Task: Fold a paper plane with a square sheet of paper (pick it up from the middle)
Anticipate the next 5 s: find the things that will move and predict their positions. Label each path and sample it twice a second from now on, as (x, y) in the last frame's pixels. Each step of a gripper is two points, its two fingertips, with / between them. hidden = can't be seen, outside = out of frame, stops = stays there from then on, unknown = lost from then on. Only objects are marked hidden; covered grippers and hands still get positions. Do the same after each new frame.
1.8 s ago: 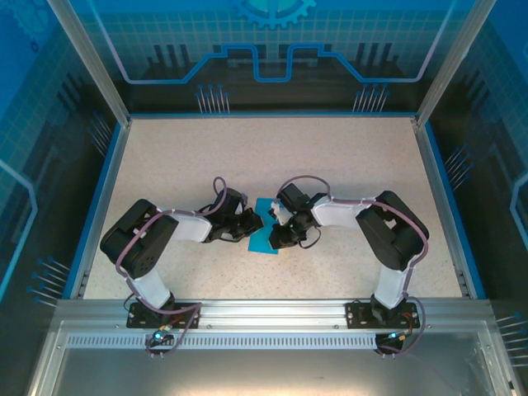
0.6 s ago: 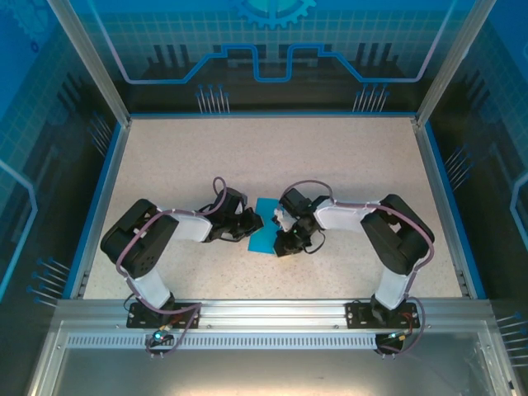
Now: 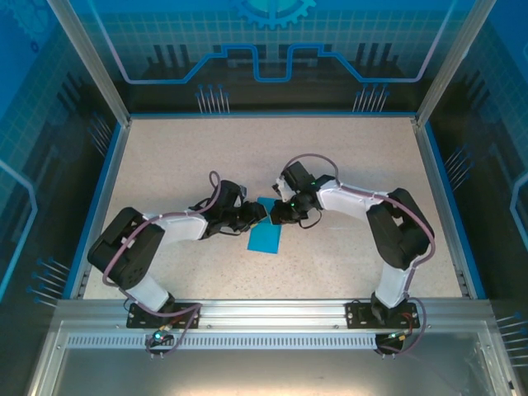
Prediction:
folded blue paper: (266, 225) (266, 225) (266, 225) (266, 225) (247, 214) (213, 207) (222, 211) (236, 214) (248, 216) (255, 218) (255, 218)
robot's left gripper: (260, 220)/(266, 215) (257, 228)/(264, 223) (257, 233)/(263, 228) (261, 228)/(264, 226) (252, 220)/(253, 220) (217, 201)/(218, 201) (237, 208)/(239, 209) (256, 220)/(261, 222) (273, 211)/(288, 213) (243, 209)/(254, 205) (246, 207)/(252, 205)
robot's right gripper: (273, 222)/(277, 222) (275, 226)/(278, 226) (276, 227)/(279, 227) (276, 227)/(279, 227) (284, 206)/(299, 207) (310, 203)/(330, 208) (323, 203)/(343, 211) (329, 206)/(348, 215) (321, 207)/(341, 216) (274, 224)/(296, 227) (265, 230)/(284, 234)

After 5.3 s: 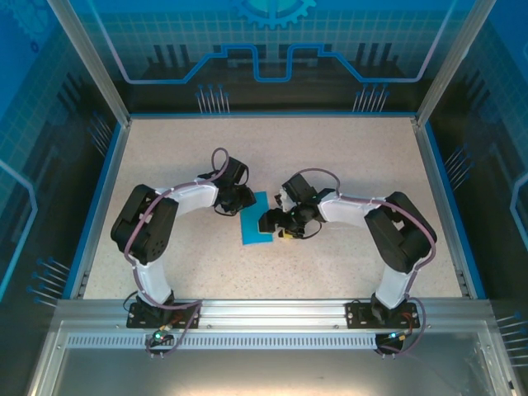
robot's right gripper: (261, 232)/(279, 236) (257, 235)/(275, 239) (258, 238)/(269, 241) (266, 236)/(269, 237) (267, 237)/(274, 239) (275, 237)/(275, 237) (280, 238)/(280, 238) (264, 226)/(264, 226) (258, 227)/(258, 227) stops

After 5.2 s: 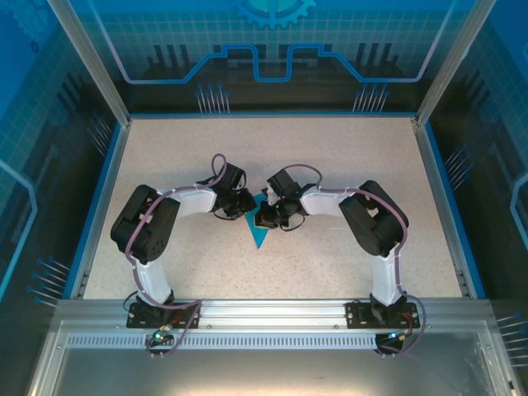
robot's left gripper: (250, 210)/(253, 208) (250, 210)/(253, 208) (250, 210)/(253, 208) (250, 210)/(253, 208) (247, 206)/(251, 204) (245, 208)/(247, 207) (244, 211)/(247, 210) (245, 211)/(247, 210) (245, 211)/(247, 210) (242, 222)/(246, 219) (248, 223)/(251, 221)

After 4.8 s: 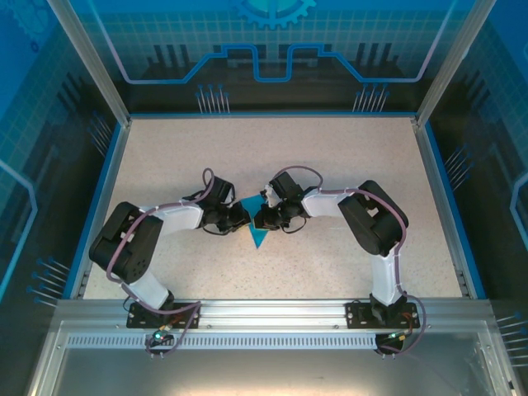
robot's right gripper: (255, 228)/(257, 228) (255, 228)/(256, 228) (255, 228)/(256, 228) (256, 228)/(257, 228) (256, 228)/(257, 228) (256, 227)/(257, 228) (261, 221)/(264, 222) (263, 223)/(267, 223) (267, 221)/(274, 222) (263, 221)/(269, 221) (262, 223)/(270, 222)

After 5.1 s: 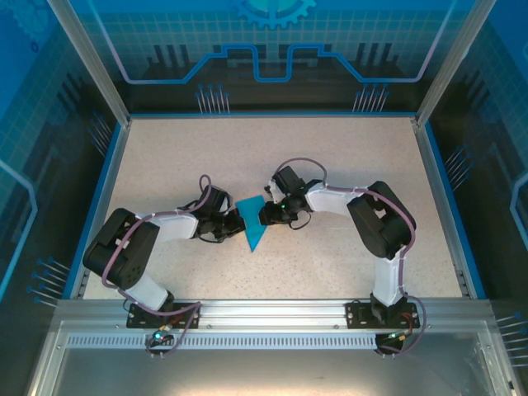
robot's right gripper: (262, 223)/(270, 222) (261, 223)/(270, 222) (252, 233)/(255, 232) (251, 247)/(253, 247) (251, 248)/(253, 248) (251, 248)/(253, 248) (250, 248)/(254, 248) (247, 236)/(251, 235) (249, 240)/(253, 240) stops

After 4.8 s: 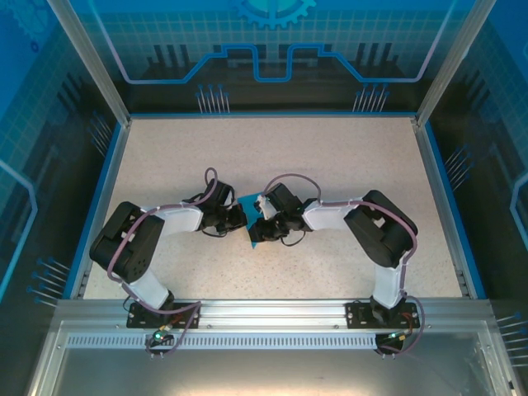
robot's left gripper: (244, 223)/(245, 223) (244, 223)/(245, 223) (244, 223)/(245, 222) (244, 222)/(245, 222) (245, 222)/(245, 222) (246, 220)/(246, 220) (239, 215)/(245, 213) (246, 239)/(246, 239) (253, 240)/(253, 240) stops
robot's right gripper: (250, 240)/(254, 239) (250, 245)/(253, 245) (250, 245)/(254, 244) (248, 235)/(253, 235) (253, 237)/(257, 237) (254, 238)/(258, 238) (255, 237)/(257, 237) (256, 237)/(257, 237) (257, 237)/(257, 237) (256, 236)/(257, 236) (261, 223)/(262, 223)

